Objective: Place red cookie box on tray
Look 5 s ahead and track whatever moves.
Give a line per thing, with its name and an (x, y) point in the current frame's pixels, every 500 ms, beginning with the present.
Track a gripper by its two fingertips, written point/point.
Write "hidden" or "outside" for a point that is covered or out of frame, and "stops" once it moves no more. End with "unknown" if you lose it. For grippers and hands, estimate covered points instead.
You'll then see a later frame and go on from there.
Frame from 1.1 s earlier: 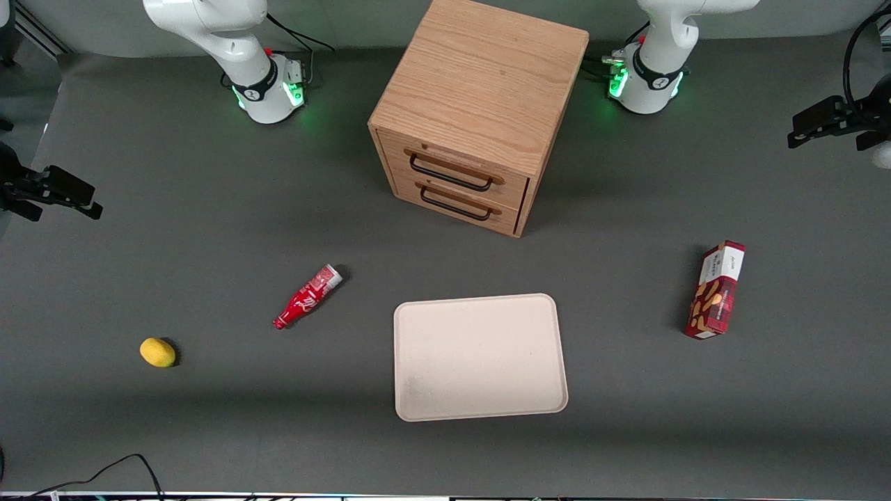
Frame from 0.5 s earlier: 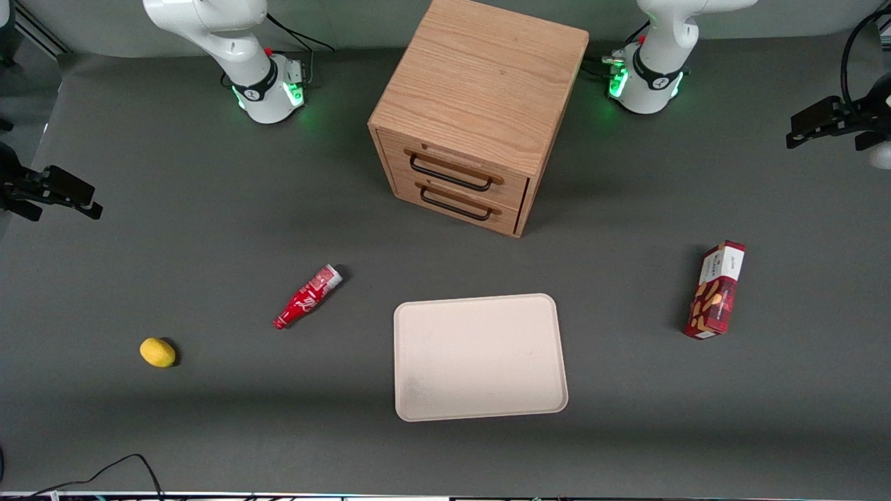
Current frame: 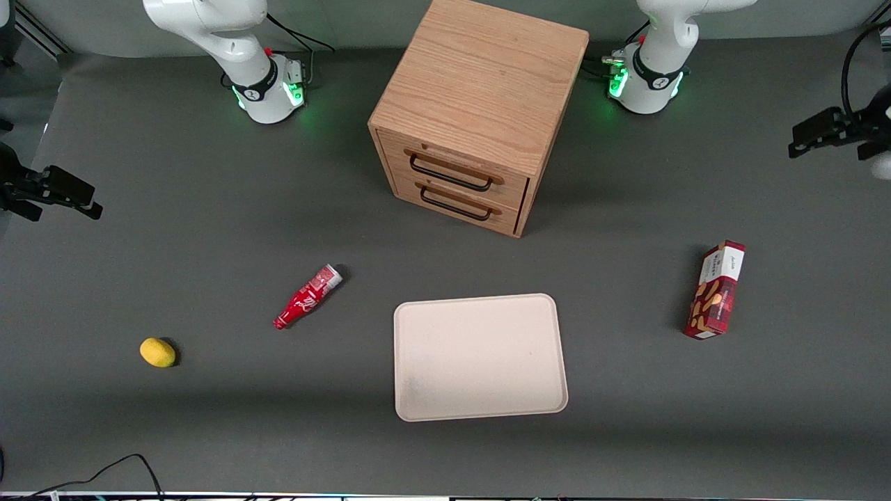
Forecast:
red cookie box: (716, 289) (716, 289) (716, 289) (716, 289) (725, 288) (739, 285) (746, 283) (688, 293) (630, 302) (583, 315) (562, 337)
gripper: (791, 154)/(856, 156) (772, 234)/(822, 250) (729, 265)/(772, 281) (707, 273)/(745, 289) (704, 282)/(726, 290) (710, 286)/(720, 289) (752, 274)/(762, 278) (759, 233)/(772, 236) (636, 254)/(649, 254) (572, 316)/(582, 315) (552, 335)/(561, 335)

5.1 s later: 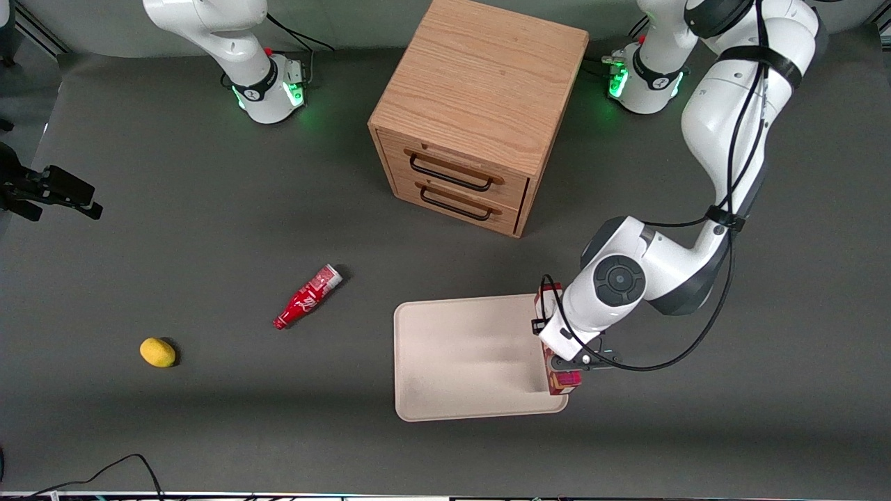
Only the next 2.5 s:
gripper: (551, 336)/(560, 335) (546, 340)/(555, 340) (537, 340)/(558, 338) (537, 323)/(580, 317) (611, 274)/(664, 267) (761, 192)/(826, 191)

